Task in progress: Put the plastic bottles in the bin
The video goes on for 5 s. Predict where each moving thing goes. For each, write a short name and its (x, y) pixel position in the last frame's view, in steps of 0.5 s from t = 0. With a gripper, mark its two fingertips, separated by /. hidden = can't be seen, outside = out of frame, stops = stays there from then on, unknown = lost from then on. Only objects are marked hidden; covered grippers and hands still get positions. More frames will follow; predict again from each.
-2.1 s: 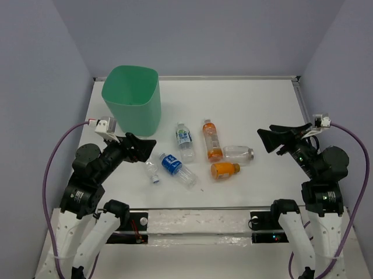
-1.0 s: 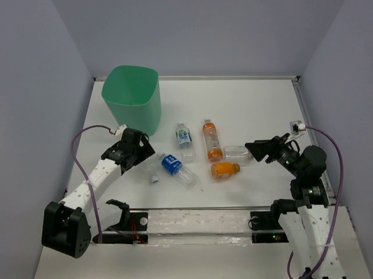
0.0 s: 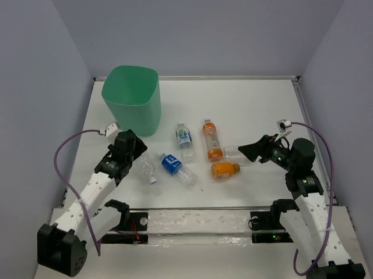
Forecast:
clear bottle with white cap: (147, 167) (122, 95) (124, 78) hidden (133, 105) (133, 105) (133, 105) (133, 105) (133, 105) hidden hidden
blue-label water bottle: (178, 170) (178, 170) (178, 170) (178, 170) (177, 170) (175, 162) (161, 75) (141, 72) (143, 100) (139, 103) (139, 103)
robot's left gripper: (131, 151)/(142, 143) (108, 78)/(121, 68) (109, 62)/(122, 55) (102, 69)/(121, 57) (96, 81)/(116, 68) (101, 120)/(122, 110) (126, 144)/(144, 137) (153, 163)/(166, 157) (162, 161)/(175, 154) (173, 139)/(189, 132) (173, 134)/(190, 129)
robot's right gripper: (238, 148)/(246, 146) (226, 151)/(233, 147) (188, 167)/(198, 157) (168, 164)/(179, 151) (163, 170)/(173, 158) (156, 163)/(165, 152) (142, 59)/(157, 51) (125, 57)/(137, 51) (133, 85)/(148, 74) (198, 128)/(213, 120) (213, 143)/(230, 138)

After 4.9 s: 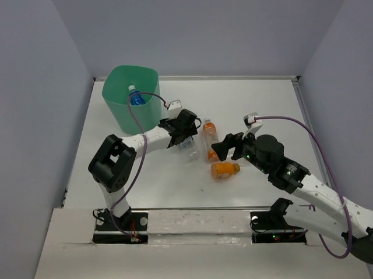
water bottle with blue, green and white label: (186, 142) (184, 144) (173, 128) (131, 77) (129, 80) (133, 94) (125, 101) stops
tall orange drink bottle: (212, 140) (212, 140) (211, 140) (209, 140) (208, 136) (201, 104) (159, 70) (142, 64) (139, 85) (129, 91) (128, 93)
robot's left gripper: (173, 134)/(191, 129) (173, 136)/(187, 134) (166, 118)/(182, 114) (112, 67)/(128, 56) (107, 67)/(122, 58) (105, 68)/(125, 57) (112, 103)/(131, 95) (135, 139)/(153, 135) (140, 146)/(158, 144) (175, 146)/(192, 152) (214, 161)/(228, 177)
robot's right gripper: (212, 143)/(229, 138) (212, 136)/(230, 134) (202, 134)/(219, 131) (199, 132)/(213, 130) (200, 130)/(207, 129) (192, 92)/(200, 90) (147, 56)/(155, 52) (130, 54)/(138, 48) (123, 71)/(138, 61) (201, 98)/(201, 97) (240, 139)/(255, 144)

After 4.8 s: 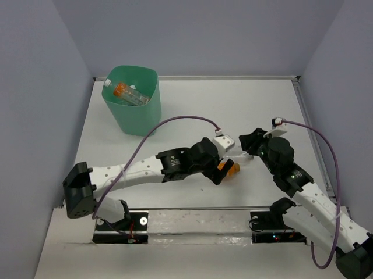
short orange juice bottle: (224, 170) (226, 170) (227, 170) (223, 170) (217, 161) (205, 136) (181, 99) (144, 69) (125, 66) (134, 72) (144, 88)
clear jar with silver lid: (238, 154) (239, 154) (239, 153) (239, 146) (237, 140) (236, 138) (235, 139) (231, 141) (233, 141) (233, 139) (231, 136)
robot's left gripper: (210, 158)/(225, 173) (218, 162)/(229, 178) (217, 164)/(228, 180) (208, 172)/(217, 183) (204, 168)/(215, 178) (197, 143)/(212, 150) (178, 110)/(194, 112) (141, 83)/(159, 79) (124, 80)/(139, 73) (133, 87)/(145, 80) (130, 92)/(146, 81)
robot's right gripper: (238, 136)/(246, 137) (245, 147)/(259, 155) (236, 151)/(251, 160) (233, 147)/(247, 157) (230, 137)/(243, 145) (233, 137)/(247, 147) (233, 133)/(245, 145) (230, 129)/(243, 140) (224, 130)/(237, 138) (223, 127)/(236, 134) (222, 126)/(235, 132)

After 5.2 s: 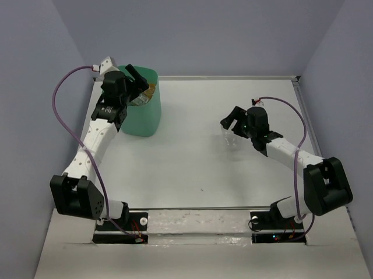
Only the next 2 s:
clear jar with silver lid: (231, 135) (200, 107) (145, 71) (147, 83) (149, 86)
robot's left gripper: (128, 90)/(144, 79) (116, 85)/(134, 79) (112, 98)/(132, 98) (116, 98)/(136, 99) (110, 97)/(131, 98)
robot's right gripper: (222, 122)/(235, 128) (188, 95)/(202, 96) (130, 60)/(145, 57) (124, 74)/(141, 67) (171, 87)/(187, 76)

